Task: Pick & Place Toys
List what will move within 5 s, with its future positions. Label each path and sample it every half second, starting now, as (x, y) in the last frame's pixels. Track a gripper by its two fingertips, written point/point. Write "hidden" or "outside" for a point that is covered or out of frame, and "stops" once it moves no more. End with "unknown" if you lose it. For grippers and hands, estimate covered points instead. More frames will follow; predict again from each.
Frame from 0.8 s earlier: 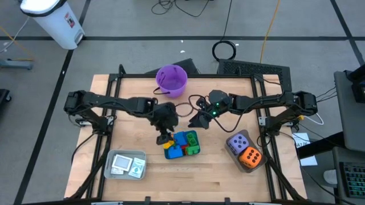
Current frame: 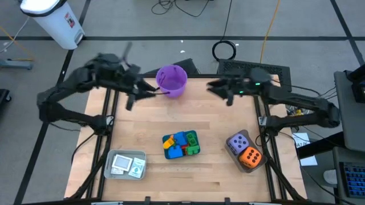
robot's left gripper: (159, 93)/(158, 98) (132, 81)/(132, 85) (133, 92)/(133, 95) (133, 93)/(134, 96) (139, 98)/(140, 101) (142, 101)/(143, 104) stops
robot's right gripper: (204, 92)/(203, 87) (230, 84)/(230, 84) (235, 89)/(235, 89) (232, 93)/(232, 93) (229, 97)/(229, 97) (227, 100)/(227, 100) stops

